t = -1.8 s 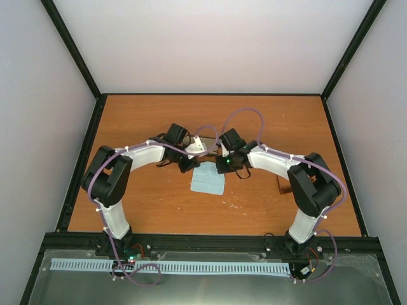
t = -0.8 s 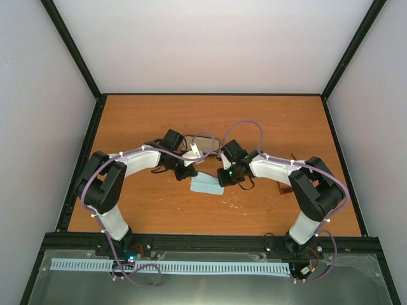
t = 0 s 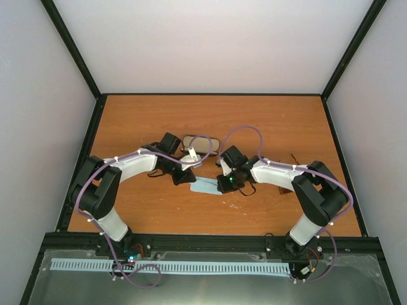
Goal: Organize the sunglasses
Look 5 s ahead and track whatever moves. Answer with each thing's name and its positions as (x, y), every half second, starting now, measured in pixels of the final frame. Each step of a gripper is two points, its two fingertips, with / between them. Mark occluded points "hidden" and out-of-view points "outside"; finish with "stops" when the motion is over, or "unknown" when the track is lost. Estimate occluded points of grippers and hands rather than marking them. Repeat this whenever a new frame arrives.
light blue cleaning cloth: (207, 186) (207, 186) (207, 186) (207, 186) (207, 186) (207, 186) (207, 186) (207, 181) (208, 175) (205, 168) (200, 158)
robot's left gripper: (195, 179)/(195, 181) (194, 172)/(195, 174) (193, 174)/(195, 176) (193, 174)/(195, 176) (193, 173)/(195, 177) (193, 173)/(195, 177) (194, 177)/(195, 178) (195, 174)/(195, 174) (196, 169)/(196, 169) (191, 162)/(191, 162) (188, 151)/(188, 151)
robot's right gripper: (218, 189)/(220, 189) (216, 182)/(219, 181) (220, 175)/(227, 174) (220, 181)/(227, 180) (222, 182)/(224, 181) (223, 182)/(223, 182) (223, 182)/(223, 182) (224, 179)/(225, 179) (224, 169)/(224, 169) (220, 162)/(221, 162) (214, 152)/(214, 152)

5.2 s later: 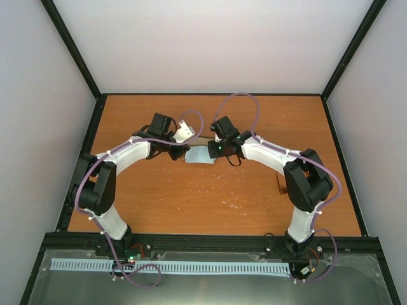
light blue cleaning cloth: (200, 154) (199, 149) (199, 146) stops
robot's left gripper: (188, 148)/(188, 148) (187, 143)/(187, 143) (185, 141)/(185, 141) (187, 141)/(187, 141) (188, 139)/(188, 139) (187, 139)/(187, 139) (187, 137)/(187, 137) (185, 135)/(187, 137) (184, 132)/(186, 135) (183, 119)/(186, 123) (173, 116)/(177, 119)
robot's right gripper: (213, 150)/(214, 149) (213, 143)/(213, 143) (212, 143)/(212, 143) (214, 141)/(214, 141) (215, 144)/(216, 144) (216, 143)/(216, 142) (215, 139)/(216, 139) (214, 140)/(217, 139) (217, 135)/(222, 135) (262, 122)/(271, 126) (289, 184)/(295, 193)

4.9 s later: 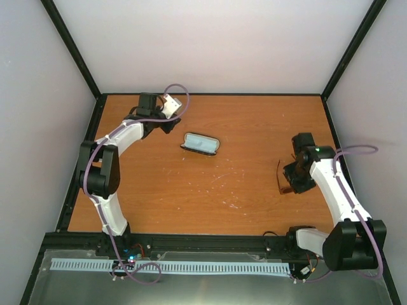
brown sunglasses: (294, 180) (294, 180) (294, 180) (294, 180) (294, 180) (295, 180) (286, 168) (251, 126) (219, 102) (211, 106) (211, 113)
robot's left gripper: (176, 117)/(179, 120) (163, 118)/(167, 121) (159, 116)/(163, 119) (156, 117)/(160, 120) (156, 118)/(160, 121) (156, 117)/(160, 120) (158, 116)/(162, 119) (175, 92)/(176, 95) (201, 116)/(200, 120) (205, 112)/(206, 115) (206, 106)/(207, 108)
robot's right gripper: (290, 180)/(295, 189) (296, 187)/(299, 196) (297, 182)/(301, 191) (295, 184)/(299, 192) (296, 186)/(299, 192) (298, 187)/(300, 190) (296, 184)/(297, 185) (248, 124)/(249, 126) (220, 103)/(221, 104) (203, 108)/(204, 108) (207, 118)/(208, 118)

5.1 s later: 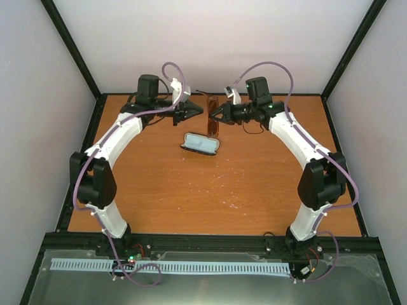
brown sunglasses: (211, 114) (210, 114) (207, 119) (205, 119) (209, 115) (216, 113) (218, 111) (218, 120) (218, 130) (216, 138) (214, 119)
robot's left gripper: (202, 110)/(202, 111) (180, 106)/(180, 106) (187, 85)/(187, 85) (201, 104)/(201, 104) (201, 117)/(201, 117) (186, 117)/(186, 117) (175, 154)/(175, 154) (180, 155)/(180, 155) (184, 153)/(184, 153) (187, 143)/(187, 143) (188, 140)/(188, 140)
robot's right gripper: (210, 116)/(211, 117) (209, 117)/(210, 118) (205, 121)/(206, 121) (202, 120)/(204, 121) (201, 117)/(202, 118) (217, 110)/(218, 110) (216, 113)/(217, 114) (216, 120)/(217, 120) (215, 131)/(216, 132) (213, 138)/(215, 138) (213, 121)/(215, 121)

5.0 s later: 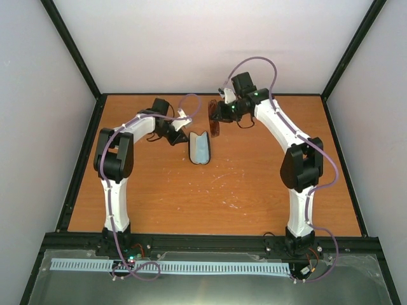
brown sunglasses: (214, 118) (199, 140) (203, 146) (203, 146) (205, 146) (206, 147) (206, 147) (201, 147) (196, 148) (198, 149) (200, 149)
robot's left gripper: (188, 140)/(188, 140) (180, 133)/(180, 133) (180, 135)/(180, 135) (180, 136)/(180, 136) (180, 136)/(180, 136) (180, 136)/(180, 136) (180, 136)/(180, 136) (181, 136)/(181, 136) (180, 142)/(180, 142) (183, 147)/(183, 147) (192, 152)/(192, 152)
robot's right gripper: (211, 119)/(213, 120) (197, 140)/(199, 140) (201, 147)/(203, 148) (201, 147)/(202, 147) (203, 148)/(204, 148) (202, 148)/(208, 149) (204, 143)/(209, 144) (207, 138)/(212, 139) (222, 137)/(225, 137) (217, 145)/(219, 145) (214, 143)/(216, 143)

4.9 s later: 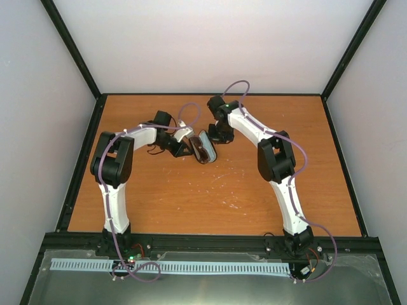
black glasses case: (203, 147) (203, 146) (204, 145) (204, 144) (202, 143) (203, 143) (207, 140) (207, 140) (207, 140) (195, 149) (190, 152)
brown sunglasses: (200, 149) (198, 145) (202, 144) (208, 144) (206, 142) hidden hidden hidden hidden hidden hidden
robot's left gripper: (191, 153)/(191, 153) (193, 147)/(193, 147) (195, 145)/(195, 145) (195, 146)/(195, 146) (194, 148)/(194, 148) (200, 146)/(200, 146) (203, 144)/(203, 144) (199, 153)/(199, 153) (179, 146)/(179, 146) (180, 147)/(180, 147) (163, 124)/(166, 126)
robot's right gripper: (215, 143)/(217, 144) (213, 147)/(214, 147) (214, 148)/(215, 148) (213, 145)/(214, 145) (211, 141)/(211, 141) (204, 139)/(205, 139) (203, 141)/(204, 141) (221, 120)/(221, 120) (211, 134)/(211, 134) (201, 143)/(201, 143) (236, 122)/(242, 124)

